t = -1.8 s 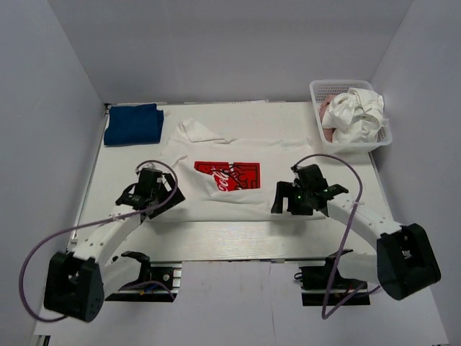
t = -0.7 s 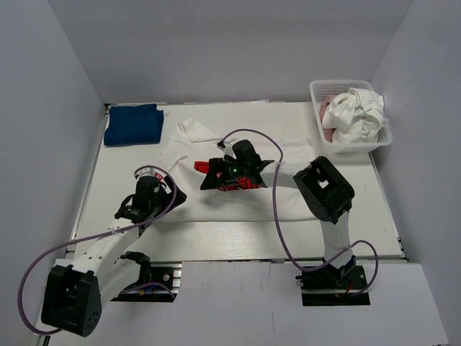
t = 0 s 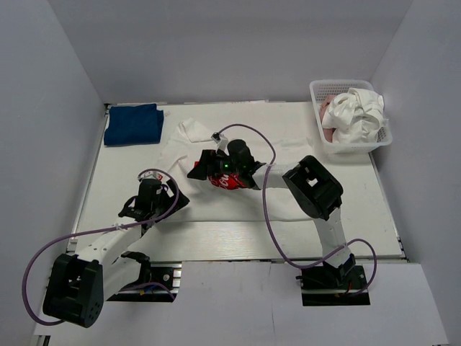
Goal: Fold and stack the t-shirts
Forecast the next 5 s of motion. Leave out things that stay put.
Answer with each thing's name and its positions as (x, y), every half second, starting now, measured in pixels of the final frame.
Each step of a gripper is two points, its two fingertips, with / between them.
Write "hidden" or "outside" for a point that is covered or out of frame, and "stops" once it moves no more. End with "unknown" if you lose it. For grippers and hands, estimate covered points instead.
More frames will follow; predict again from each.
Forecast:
white t-shirt with red Coca-Cola print: (234, 178) (234, 178) (234, 178) (234, 178) (234, 178) (234, 178) (234, 176) (233, 175) (234, 179) (235, 185) (234, 188)
robot's left gripper: (170, 211)/(188, 200) (167, 215)/(186, 203) (166, 217)/(185, 205) (166, 218)/(185, 206) (165, 217)/(184, 205) (180, 174)/(198, 165) (192, 165)/(209, 156) (181, 161)/(201, 153) (166, 203)/(185, 192) (161, 222)/(180, 207) (168, 152)/(188, 140)
robot's right gripper: (188, 175)/(199, 173) (190, 164)/(197, 163) (200, 159)/(200, 159) (214, 160)/(214, 160) (207, 159)/(226, 156) (241, 161)/(262, 162) (280, 198)/(300, 207) (279, 194)/(298, 202) (284, 202)/(303, 212) (285, 210)/(304, 219) (291, 168)/(312, 175)

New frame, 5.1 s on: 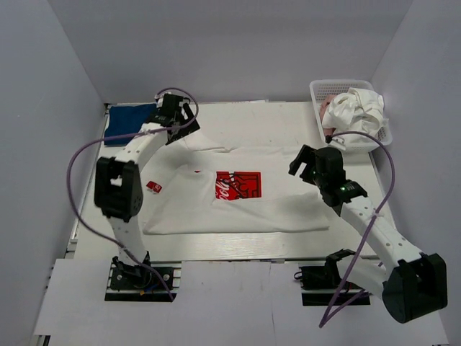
robot's left gripper: (174, 139)/(194, 128) (180, 139)/(198, 132) (193, 129)/(193, 129) (191, 133)/(191, 133) (192, 131)/(192, 131) (191, 134)/(191, 134) (188, 132)/(188, 132) (188, 133)/(188, 133) (188, 133)/(188, 133) (180, 152)/(180, 152) (175, 182)/(175, 182)
robot's right gripper: (292, 163)/(313, 171) (300, 154)/(321, 163) (300, 160)/(320, 170) (293, 140)/(313, 149) (293, 132)/(311, 139) (297, 141)/(308, 144) (299, 141)/(313, 144) (300, 144)/(310, 148) (304, 148)/(304, 148) (304, 152)/(304, 152) (307, 155)/(307, 155)

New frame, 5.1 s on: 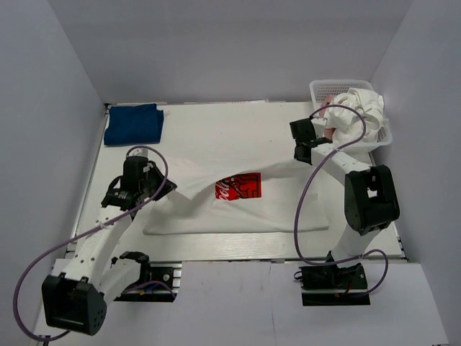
white t-shirt with red Coca-Cola print: (234, 195) (234, 200) (235, 201) (234, 198) (231, 183) (224, 174) (223, 173) (223, 173) (223, 173) (223, 173) (223, 161)
robot's left gripper: (175, 186)/(175, 186) (170, 226)/(186, 212) (168, 206)/(185, 192) (180, 187)/(197, 174) (210, 119)/(223, 109) (230, 111)/(240, 102) (228, 105)/(242, 99) (193, 197)/(209, 194) (193, 246)/(203, 240) (197, 239)/(197, 239) (201, 207)/(201, 207)
robot's right gripper: (308, 157)/(308, 157) (307, 172)/(312, 173) (310, 177)/(331, 188) (274, 176)/(295, 179) (244, 221)/(261, 214) (238, 248)/(247, 234) (231, 222)/(243, 205) (251, 239)/(267, 227) (253, 246)/(270, 235) (261, 240)/(261, 240) (251, 203)/(251, 203)

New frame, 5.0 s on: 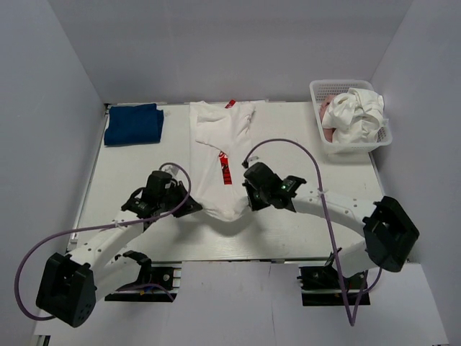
white t-shirt with red Coca-Cola print: (223, 161) (223, 149) (223, 147) (223, 147) (223, 146) (223, 146) (223, 146) (223, 146) (224, 149) (228, 162) (229, 170)
robot's left gripper: (201, 207)/(201, 207) (200, 162)/(200, 162) (200, 155)/(200, 155) (192, 144)/(210, 137) (183, 163)/(203, 157) (178, 184)/(198, 177) (179, 189)/(198, 182) (187, 188)/(201, 182) (197, 186)/(197, 186) (194, 184)/(194, 184) (200, 165)/(200, 165)
robot's right gripper: (251, 203)/(251, 203) (249, 160)/(249, 160) (249, 147)/(249, 147) (239, 146)/(258, 143) (243, 160)/(262, 157) (216, 143)/(232, 141) (238, 140)/(257, 140) (244, 181)/(260, 180) (253, 183)/(253, 183) (261, 188)/(261, 188) (267, 172)/(267, 172)

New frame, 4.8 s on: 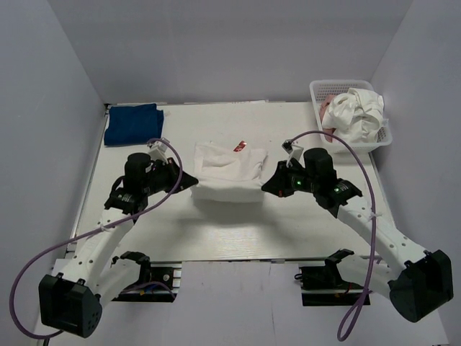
white t-shirt with red Coca-Cola print: (229, 174) (229, 164) (229, 153) (227, 143) (227, 142) (227, 142) (227, 142) (227, 142) (229, 142) (203, 128) (175, 120)
robot's left gripper: (196, 180)/(196, 180) (203, 152)/(203, 152) (200, 128)/(200, 128) (191, 123)/(206, 114) (209, 117)/(223, 112) (205, 125)/(219, 119) (195, 120)/(212, 115) (191, 140)/(209, 135) (206, 138)/(206, 138) (189, 119)/(189, 119) (158, 100)/(158, 100)
robot's right gripper: (263, 186)/(263, 186) (270, 156)/(270, 156) (258, 128)/(258, 128) (248, 114)/(264, 116) (228, 116)/(241, 117) (238, 123)/(251, 128) (256, 119)/(274, 120) (269, 138)/(289, 139) (273, 139)/(293, 139) (279, 148)/(300, 148) (282, 146)/(303, 147)

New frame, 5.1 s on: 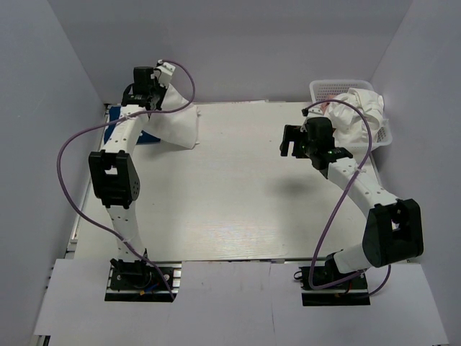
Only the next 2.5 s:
white t-shirt with red Coca-Cola print: (171, 120) (147, 108) (140, 107) (133, 118) stops
robot's left gripper: (154, 99)/(155, 99) (129, 86)/(129, 86) (119, 89)/(119, 89) (100, 107)/(122, 111) (107, 102)/(129, 102) (194, 151)/(214, 152)
robot's right gripper: (282, 146)/(303, 147) (280, 150)/(301, 150) (279, 146)/(301, 147) (278, 146)/(299, 147) (280, 146)/(302, 147) (284, 168)/(304, 171)

